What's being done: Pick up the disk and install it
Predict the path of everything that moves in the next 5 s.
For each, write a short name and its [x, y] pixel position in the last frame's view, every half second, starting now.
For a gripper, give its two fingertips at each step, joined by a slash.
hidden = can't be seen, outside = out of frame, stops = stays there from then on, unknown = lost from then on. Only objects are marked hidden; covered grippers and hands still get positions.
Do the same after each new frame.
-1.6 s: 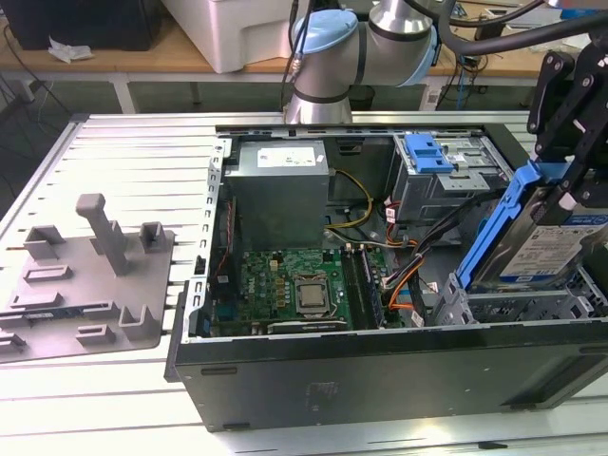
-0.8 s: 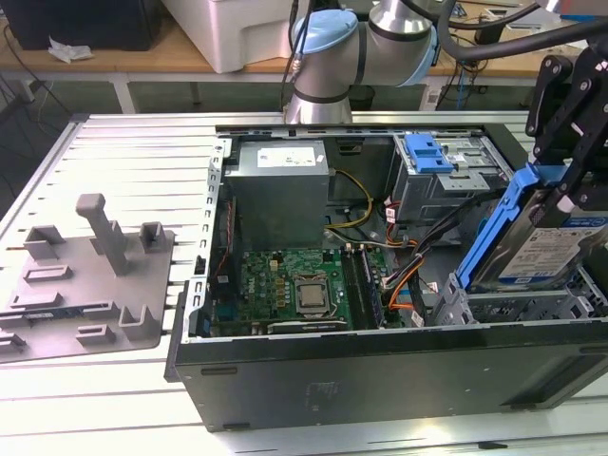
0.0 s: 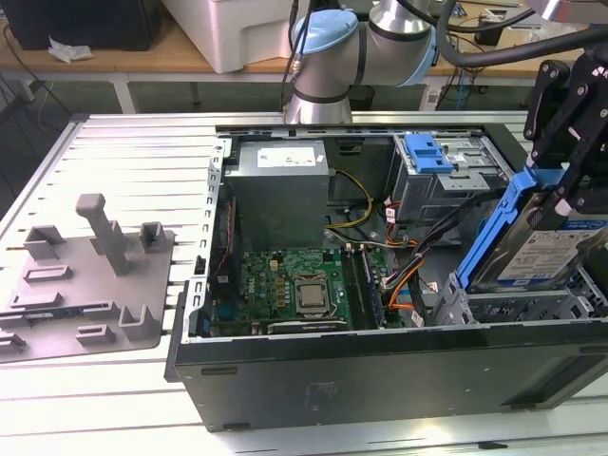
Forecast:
hard disk in blue caddy: [541, 239] [538, 244] [535, 249] [533, 252] [532, 254] [531, 256] [527, 262] [517, 274] [497, 302] [488, 313] [488, 313]
gripper: [527, 202]/[541, 226] [525, 204]/[539, 228] [521, 211]/[535, 234] [518, 216]/[532, 240] [517, 218]/[530, 242] [516, 220]/[529, 244] stops

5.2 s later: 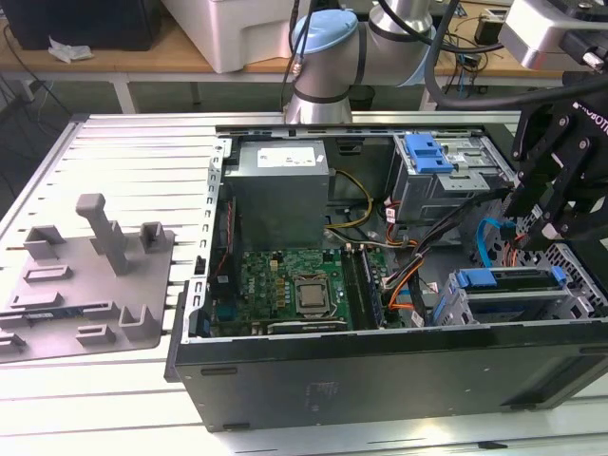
gripper: [514, 217]/[531, 247] [514, 217]/[531, 247] [512, 213]/[528, 243] [521, 211]/[538, 240] [534, 211]/[552, 239] [542, 205]/[561, 230] [555, 207]/[577, 231] [563, 215]/[586, 238] [559, 218]/[583, 239] [553, 216]/[577, 236] [558, 211]/[582, 230]

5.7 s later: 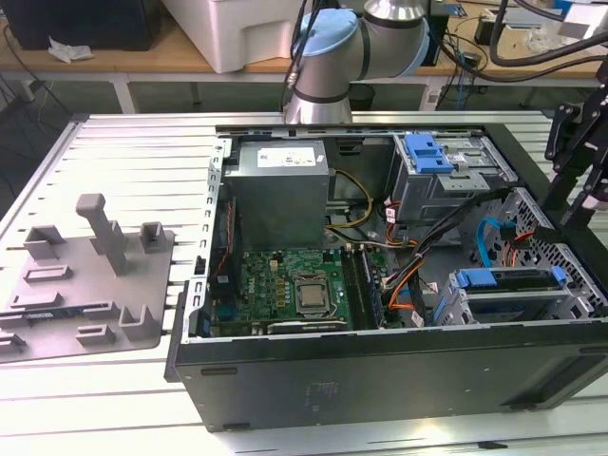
gripper: [550, 209]/[571, 226] [546, 207]/[565, 224] [542, 206]/[557, 223] [539, 208]/[554, 224] [538, 211]/[554, 226] [539, 213]/[554, 228] [539, 214]/[555, 228] [539, 214]/[555, 228] [546, 219]/[563, 232] stops

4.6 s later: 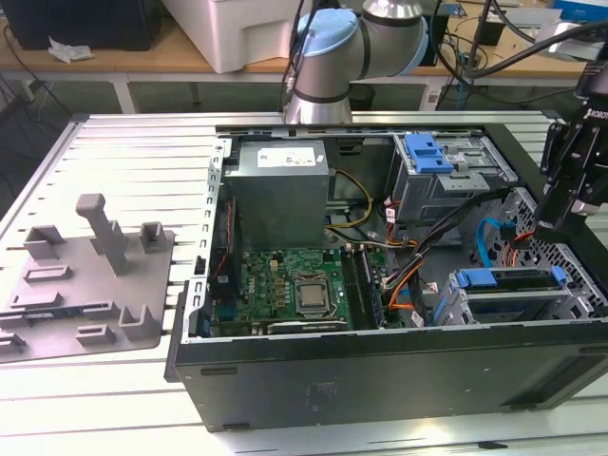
black SATA power connector: [546, 235] [546, 235] [546, 235] [546, 235] [546, 235] [547, 236] [548, 237] [541, 237] [534, 237] stops
gripper: [547, 221]/[565, 233] [542, 219]/[558, 230] [543, 221]/[559, 232] [542, 224]/[559, 235] [541, 225]/[558, 235] [543, 227]/[555, 235] [547, 231]/[550, 233] [543, 229]/[546, 231] [532, 230]/[535, 232] stops

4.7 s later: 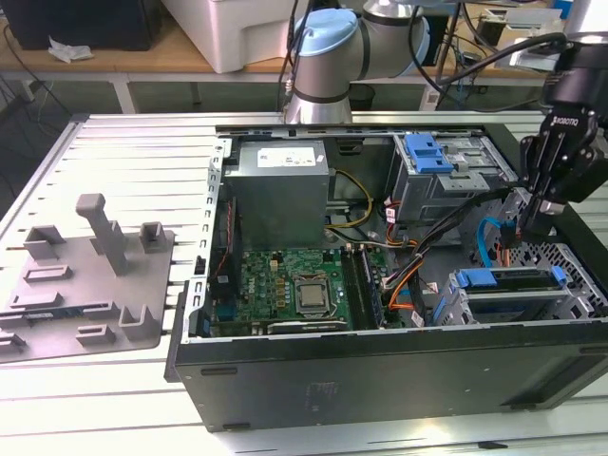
gripper: [533, 231]/[536, 233] [531, 232]/[535, 234] [530, 235]/[533, 237] [531, 237]/[535, 239] [529, 237]/[532, 239] [526, 239]/[529, 242] stops

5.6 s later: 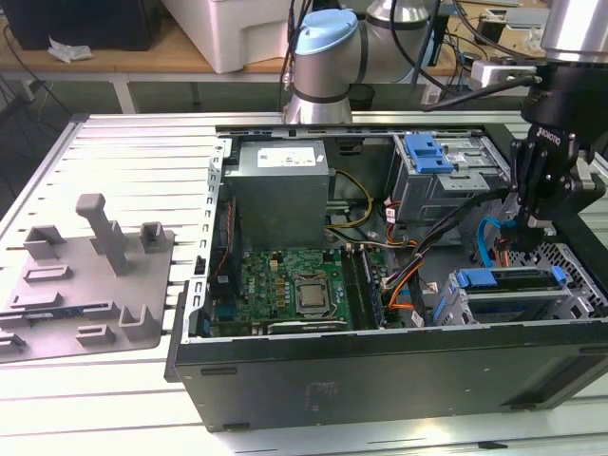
black SATA power connector: [526, 244] [528, 247] [530, 248] [530, 247] [530, 248] [530, 249] [530, 250] [530, 251] [531, 252] [532, 255] [534, 257]
gripper: [524, 240]/[526, 244] [526, 244]/[529, 248] [528, 245]/[531, 248] [529, 243]/[532, 247] [530, 243]/[533, 247] [531, 244]/[533, 248] [526, 245]/[529, 249] [527, 248]/[530, 252] [530, 251]/[533, 256] [530, 252]/[533, 257] [533, 256]/[536, 261]

